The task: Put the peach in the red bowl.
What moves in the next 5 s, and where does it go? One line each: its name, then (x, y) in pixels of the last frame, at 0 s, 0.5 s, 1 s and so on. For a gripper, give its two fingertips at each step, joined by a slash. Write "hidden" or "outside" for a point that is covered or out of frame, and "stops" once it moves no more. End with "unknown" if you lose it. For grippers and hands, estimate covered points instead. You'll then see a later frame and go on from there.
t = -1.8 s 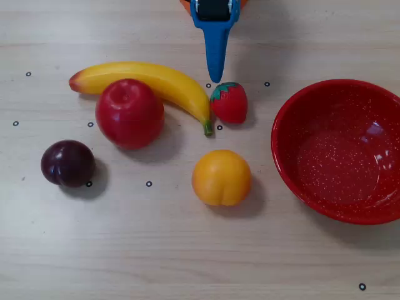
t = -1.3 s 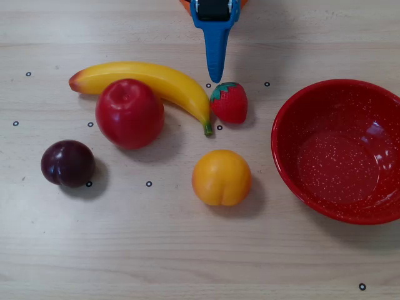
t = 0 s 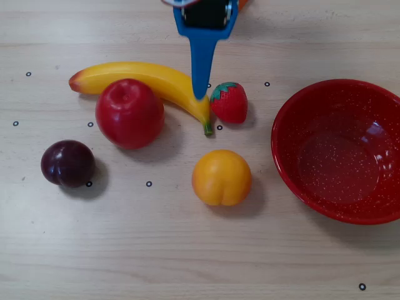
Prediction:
blue robot gripper: (199, 98)/(200, 94) (220, 168)/(221, 135) (226, 219)/(225, 154) (225, 232)/(224, 159) (225, 237)/(224, 161) (225, 242)/(224, 162) (224, 246)/(224, 164) (221, 244)/(224, 164) (219, 242)/(223, 164) (218, 235)/(223, 164) (217, 228)/(222, 164)

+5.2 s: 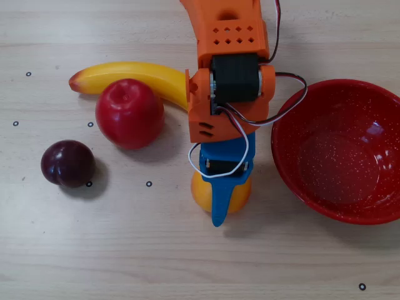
yellow-orange peach: (221, 186) (219, 183) (243, 131) (303, 105) (345, 135) (353, 145) (337, 140) (322, 136) (327, 136) (331, 136) (338, 134)
blue robot gripper: (217, 225)/(222, 165) (215, 222)/(220, 163) (246, 172)/(242, 117) (318, 146)/(294, 95) (371, 171)/(327, 123) (364, 160)/(323, 121) (318, 126)/(295, 97) (271, 91)/(266, 74) (247, 88)/(244, 75) (222, 84)/(222, 77) (208, 82)/(208, 78)

